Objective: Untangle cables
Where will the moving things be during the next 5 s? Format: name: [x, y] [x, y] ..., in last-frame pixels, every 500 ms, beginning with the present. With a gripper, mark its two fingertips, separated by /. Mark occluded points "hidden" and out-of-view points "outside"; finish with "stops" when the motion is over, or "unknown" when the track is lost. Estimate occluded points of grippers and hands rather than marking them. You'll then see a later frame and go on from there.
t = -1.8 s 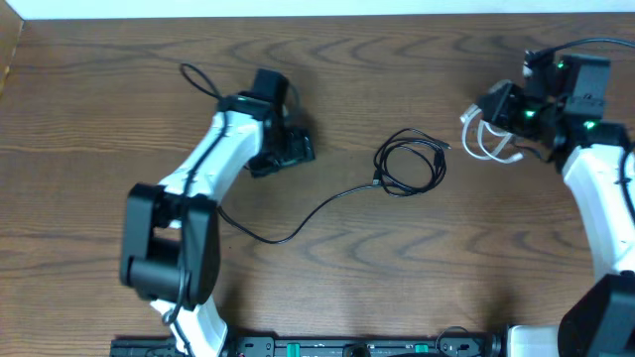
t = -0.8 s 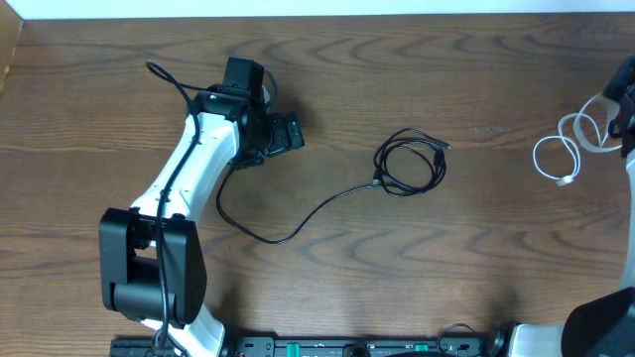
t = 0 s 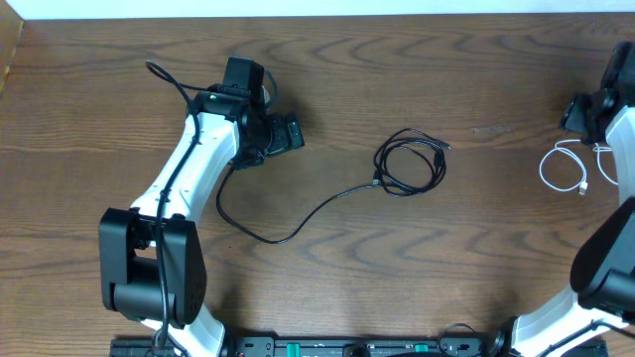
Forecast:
white cable: [583, 163] [586, 163] [587, 164] [587, 164] [587, 164] [585, 167] [561, 168] [548, 164] [549, 159] [560, 150] [561, 146]
robot's right gripper: [577, 119]/[619, 132] [544, 137]/[573, 148] [583, 111]/[624, 125] [584, 139]/[617, 161] [560, 116]/[594, 132] [599, 133]/[633, 155] [535, 136]/[562, 154] [519, 147]/[543, 158] [529, 150]/[529, 150] [571, 137]/[571, 137] [555, 112]/[582, 125]

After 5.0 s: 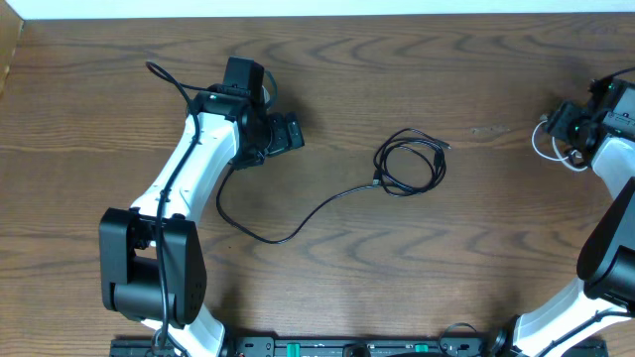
white cable: [561, 146] [561, 148] [564, 152] [575, 159] [585, 161] [587, 156] [589, 151] [590, 149] [578, 147] [559, 141] [556, 138]
robot's right gripper: [555, 112]/[582, 125] [557, 119]/[560, 120] [548, 135]/[553, 138] [590, 140]/[591, 141] [578, 129]/[601, 139] [571, 149]/[591, 160] [595, 151]/[595, 151] [614, 142]/[614, 142] [566, 116]/[605, 140] [516, 100]/[561, 112] [512, 124]/[554, 134]

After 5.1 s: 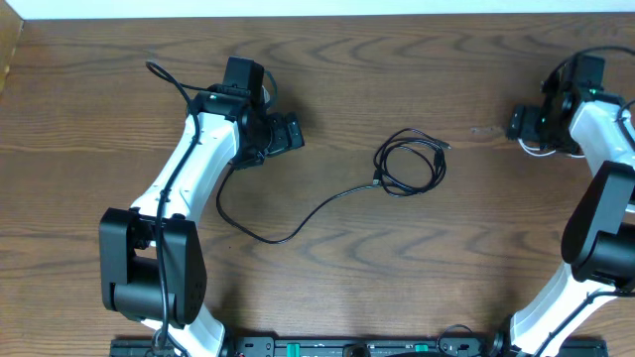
black cable with long tail: [339, 188] [339, 188] [339, 188] [339, 188] [338, 189] [329, 193] [319, 196] [319, 196] [319, 196] [308, 197] [289, 198]
coiled black cable: [410, 164] [410, 164] [410, 164] [410, 164] [407, 164] [396, 168] [384, 172] [384, 172] [383, 172] [368, 177] [351, 183]
robot's left gripper: [259, 154]/[301, 140] [259, 154]/[301, 140] [259, 154]/[301, 140] [260, 151]/[301, 136] [287, 166]/[289, 166] [271, 181]/[277, 179] [266, 181]/[276, 178] [302, 175]/[318, 169] [337, 181]/[360, 176] [341, 196]/[364, 192] [313, 204]/[332, 200]
robot's right gripper: [512, 130]/[555, 141] [528, 138]/[570, 152] [493, 96]/[511, 102] [435, 137]/[446, 140] [393, 168]/[393, 168] [341, 165]/[341, 165] [364, 140]/[369, 141] [406, 154]/[424, 157] [417, 166]/[428, 167] [393, 184]/[393, 184] [377, 188]/[377, 188]

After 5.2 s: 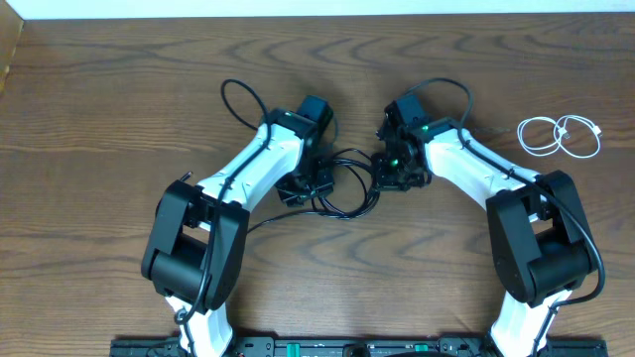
black cable with long tail: [283, 198] [280, 197] [280, 192] [281, 183] [281, 179] stops
coiled black cable: [345, 184] [348, 184] [352, 179] [357, 172] [359, 169] stops
robot's left gripper: [305, 203]/[324, 196] [318, 222]/[336, 215] [330, 207]/[331, 206] [317, 177]/[318, 176] [320, 163]/[321, 162] [312, 164]/[313, 163] [323, 200]/[324, 199] [334, 184]/[335, 183] [332, 183]/[334, 182] [323, 197]/[331, 193] [326, 189]/[336, 184]
robot's right gripper: [373, 184]/[378, 184] [365, 163]/[381, 160] [372, 161]/[389, 156] [378, 173]/[394, 168] [379, 172]/[395, 166] [382, 169]/[396, 165] [377, 163]/[386, 160] [376, 166]/[385, 163] [367, 169]/[383, 163] [363, 167]/[379, 159] [364, 167]/[381, 158]

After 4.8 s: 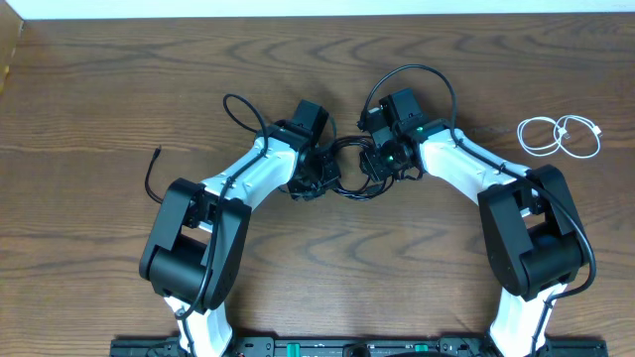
robot's left gripper: [325, 189]/[335, 185] [330, 193]/[339, 188] [338, 194]/[346, 190] [338, 194]/[339, 193] [325, 174]/[326, 174] [307, 182]/[308, 181] [303, 182]/[306, 181] [296, 184]/[314, 179] [301, 171]/[321, 165] [299, 176]/[323, 168] [299, 170]/[329, 160]
robot's right gripper: [362, 168]/[379, 159] [364, 167]/[382, 158] [364, 167]/[382, 158] [364, 167]/[383, 157] [364, 175]/[389, 161] [364, 175]/[389, 161] [364, 175]/[389, 161] [364, 175]/[389, 161] [370, 170]/[384, 163] [376, 165]/[376, 165] [376, 165]/[376, 165]

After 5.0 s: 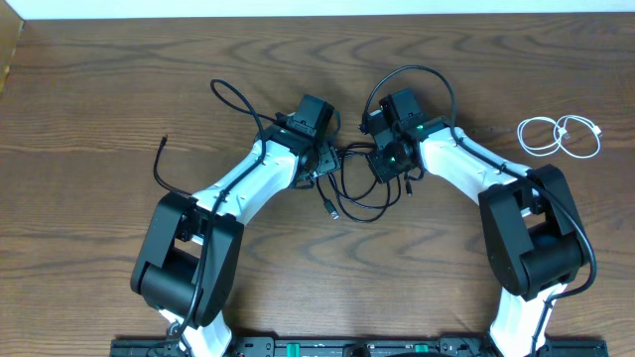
black cable with long tail: [288, 178] [288, 178] [288, 178] [290, 177] [289, 177] [289, 177] [288, 177] [288, 177] [287, 176] [282, 175] [278, 169]
coiled black cable: [362, 180] [362, 180] [362, 180] [362, 179] [362, 179] [362, 179] [361, 179] [360, 179] [359, 179] [354, 179] [351, 168]
robot's left gripper: [299, 170]/[329, 160] [302, 169]/[327, 161] [313, 168]/[315, 167] [304, 171]/[327, 164] [315, 162]/[336, 155] [294, 167]/[320, 160] [273, 174]/[306, 166] [272, 174]/[305, 166] [279, 176]/[309, 168] [289, 168]/[304, 161] [309, 163]/[329, 153]
robot's right gripper: [376, 165]/[376, 165] [376, 165]/[376, 165] [376, 165]/[376, 165] [376, 165]/[376, 165] [376, 165]/[376, 165] [376, 165]/[376, 165] [374, 165]/[374, 165] [373, 164]/[373, 164] [373, 165]/[373, 165] [365, 167]/[365, 167] [356, 139]/[356, 139]

